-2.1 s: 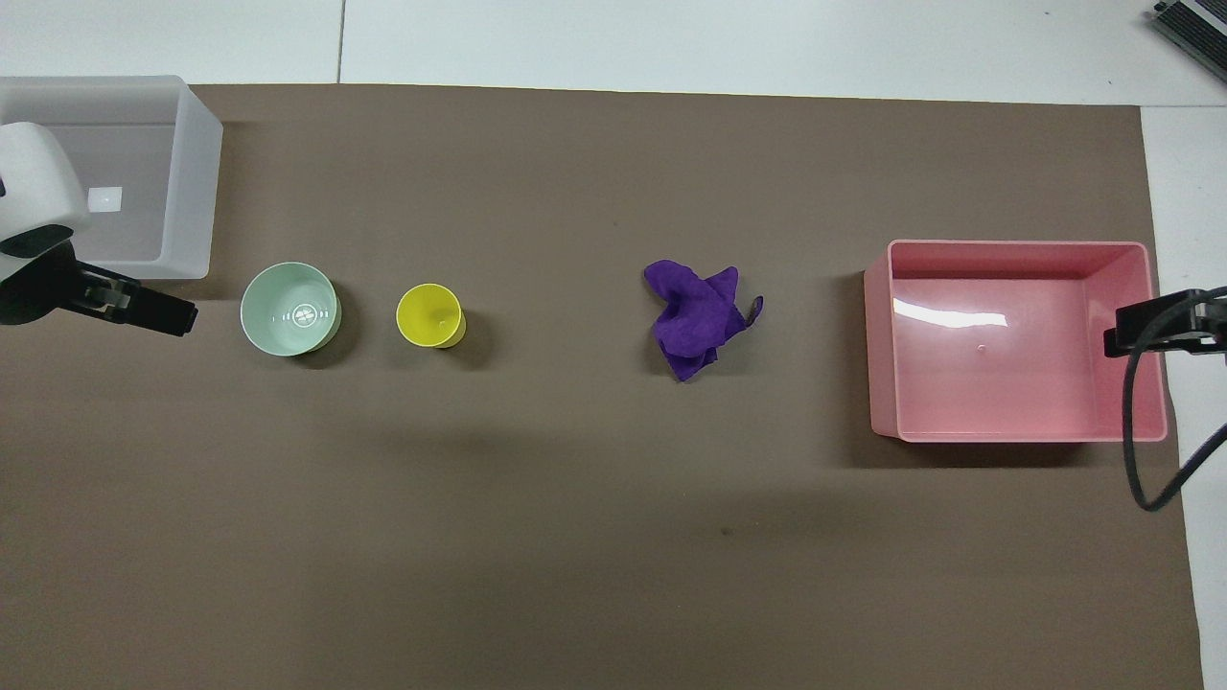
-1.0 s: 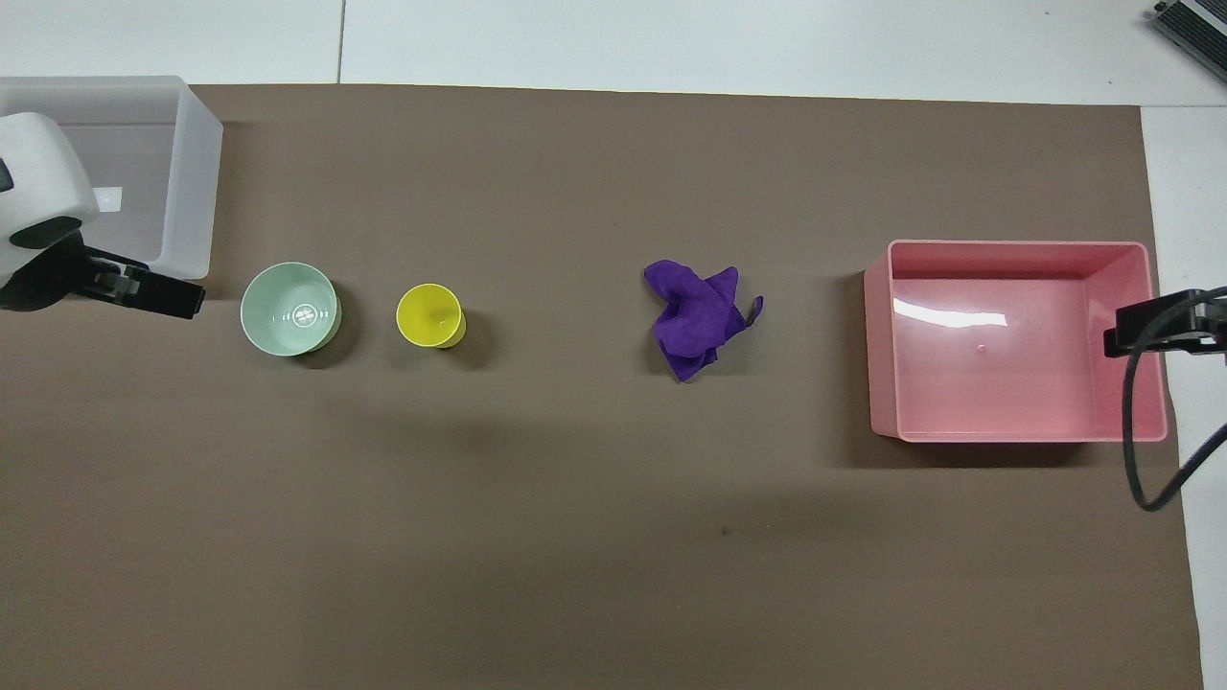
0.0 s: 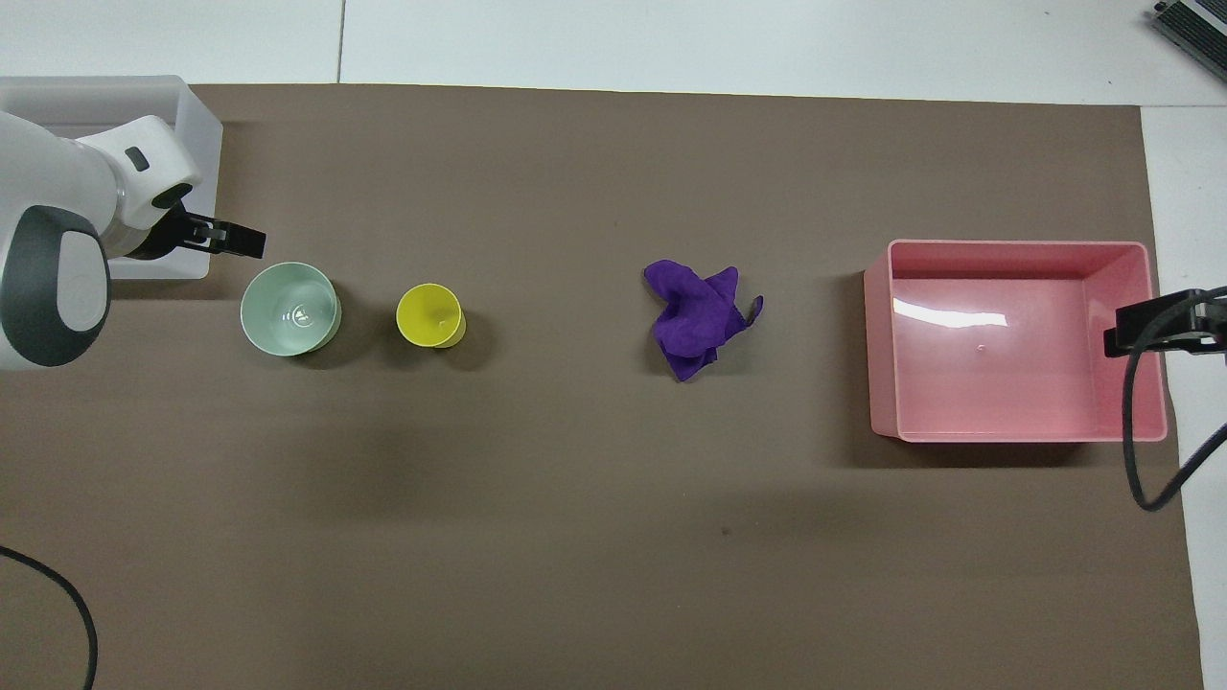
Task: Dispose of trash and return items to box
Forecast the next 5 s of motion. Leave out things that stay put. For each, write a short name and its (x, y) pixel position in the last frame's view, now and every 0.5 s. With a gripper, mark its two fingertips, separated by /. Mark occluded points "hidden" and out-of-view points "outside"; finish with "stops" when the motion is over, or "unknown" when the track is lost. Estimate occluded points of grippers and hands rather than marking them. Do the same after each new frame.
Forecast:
pale green bowl: (289, 309) (293, 296) (299, 277) (275, 244) (257, 234) (230, 218) (152, 166) (73, 129) (76, 137) (97, 147) (117, 166)
purple cloth: (698, 318) (698, 318) (698, 318) (698, 318) (698, 318) (699, 319) (735, 314) (840, 307) (1011, 318) (1080, 340) (1016, 354)
robot's left gripper: (254, 244)/(178, 230) (289, 258)/(223, 250) (273, 272)/(258, 270) (226, 231)/(224, 231) (202, 224)/(201, 224) (177, 209)/(175, 209) (66, 154)/(64, 154) (23, 131)/(21, 131) (31, 147)/(29, 147) (46, 152)/(44, 152) (67, 163)/(55, 164)
robot's right gripper: outside/(1116, 344) outside/(1128, 339) (1036, 293)/(939, 291) (802, 283)/(726, 278) (743, 306)/(676, 304) (718, 313)/(688, 311) (737, 305)/(730, 304) (853, 291)/(846, 289) (1058, 302)/(1050, 300) (1117, 339)/(1109, 338) (1029, 350)/(1023, 349)

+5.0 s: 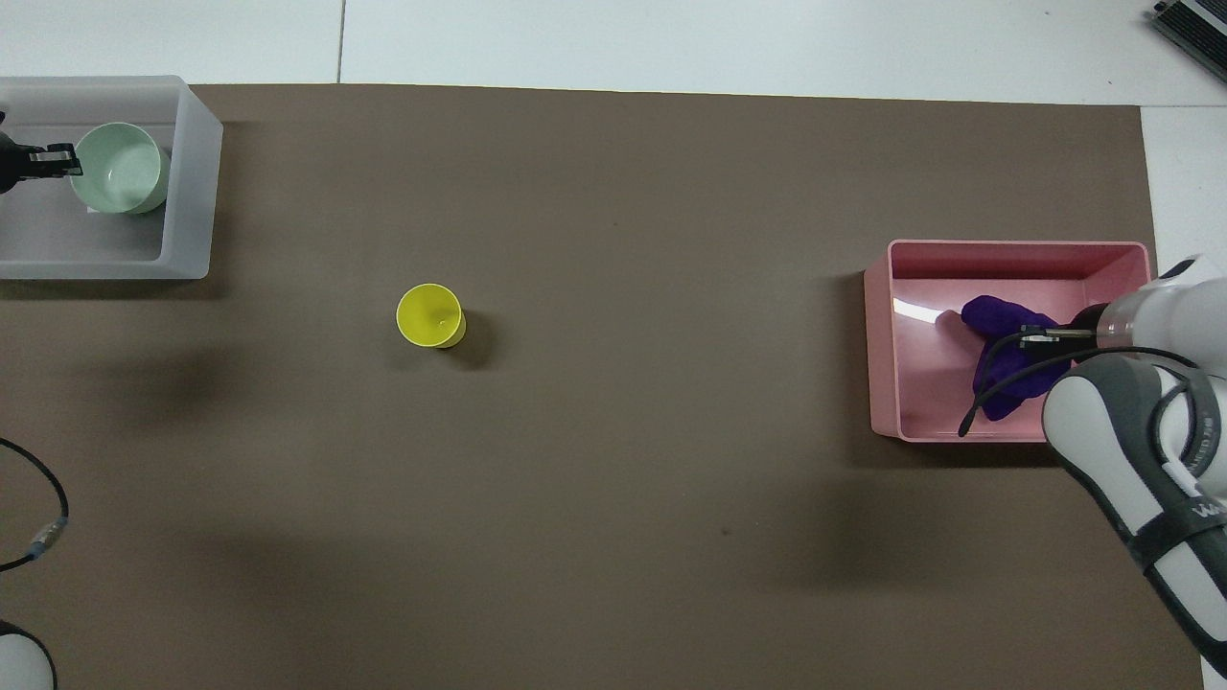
yellow cup: (431, 316) (431, 316) (431, 316) (431, 316) (431, 316) (431, 316) (431, 315) (414, 297) (305, 225) (187, 171) (91, 141)
purple cloth: (1014, 355) (989, 359) stops
robot's left gripper: (68, 163)/(54, 164) (72, 153)/outside (47, 131)/outside (145, 146)/(57, 136) (305, 216)/(228, 201) (404, 297)/(333, 284) (431, 314)/(381, 311) (395, 297)/(393, 297) (276, 224)/(274, 224) (148, 163)/(146, 163) (38, 139)/(36, 139)
robot's right gripper: (1028, 350)/(1022, 349) (1019, 353)/(985, 349) (1087, 328)/(1010, 320) (1112, 330)/(1024, 318) (1215, 342)/(1105, 330) outside/(1138, 337) outside/(1114, 337) (1196, 356)/(1085, 350) stops

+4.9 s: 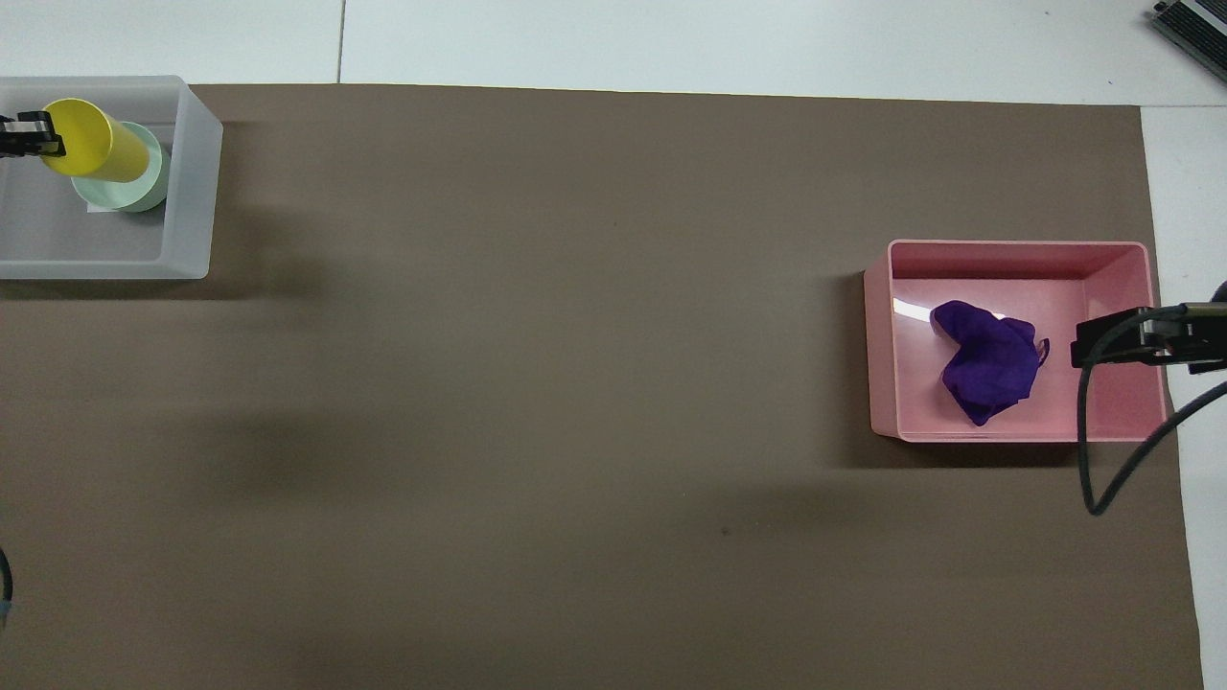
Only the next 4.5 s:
robot's left gripper: (50, 141)/(47, 142) (36, 137)/(33, 137) (59, 144)/(57, 144) (84, 150)/(48, 158) (129, 117)/(48, 119) (191, 184)/(103, 170) (167, 257)/(73, 239) (148, 283)/(52, 266) (139, 305)/(41, 289) (139, 318)/(42, 303)

